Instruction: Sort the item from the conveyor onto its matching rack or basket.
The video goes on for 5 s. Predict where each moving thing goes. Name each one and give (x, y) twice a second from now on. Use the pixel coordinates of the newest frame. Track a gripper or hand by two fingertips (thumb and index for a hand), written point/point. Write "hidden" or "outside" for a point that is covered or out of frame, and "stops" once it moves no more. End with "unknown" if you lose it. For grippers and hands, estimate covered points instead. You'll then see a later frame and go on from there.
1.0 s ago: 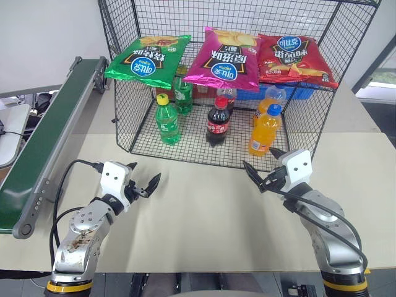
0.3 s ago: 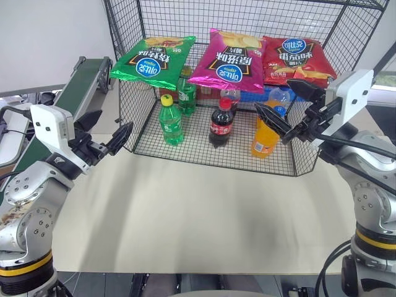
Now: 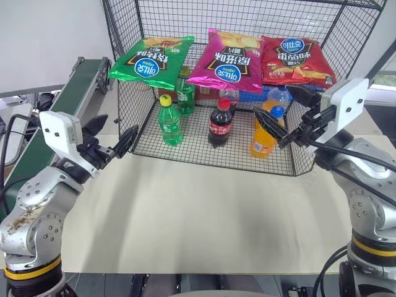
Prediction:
green soda bottle with yellow cap: (170, 121) (170, 121) (170, 121) (69, 27) (66, 55) (58, 66) (50, 77) (40, 94) (26, 126) (12, 158) (8, 180)
green chip bag: (153, 61) (153, 61) (153, 61) (149, 45) (155, 62) (155, 62) (154, 61) (154, 61) stops
left gripper: (108, 114)/(138, 125) (122, 120)/(150, 132) (126, 124)/(155, 136) (124, 135)/(152, 145) (99, 139)/(131, 145) (66, 143)/(101, 144) (33, 147)/(72, 144) (1, 149)/(45, 143) outside outside outside
right gripper: (252, 107)/(285, 85) (253, 110)/(287, 90) (254, 110)/(288, 89) (246, 116)/(278, 93) (230, 127)/(254, 101) (219, 127)/(236, 97) (207, 127)/(218, 93) (197, 125)/(203, 89) (194, 128)/(199, 90) (191, 130)/(194, 91) (190, 132)/(192, 92)
human hand: outside (54, 39)/(65, 43) (162, 108)/(181, 116) (45, 3)/(58, 7) (60, 34)/(75, 51) outside outside outside outside outside outside

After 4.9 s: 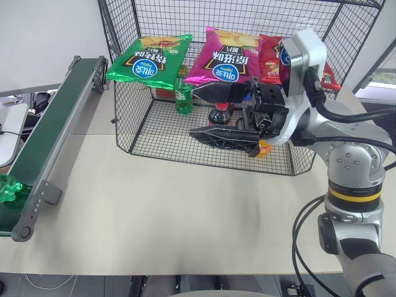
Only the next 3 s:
green soda bottle with yellow cap: (2, 185) (30, 158) (95, 134) (156, 130) (173, 122) (176, 120) (176, 120)
left gripper: outside outside (84, 124)/(115, 127) (146, 121)/(171, 125) (164, 115)/(186, 117) (168, 113)/(189, 116) (164, 118)/(188, 120)
right gripper: (189, 132)/(191, 92) (195, 134)/(199, 95) (204, 140)/(214, 106) (204, 141)/(225, 116) (202, 134)/(226, 112) (201, 140)/(225, 120) (200, 142)/(223, 121)

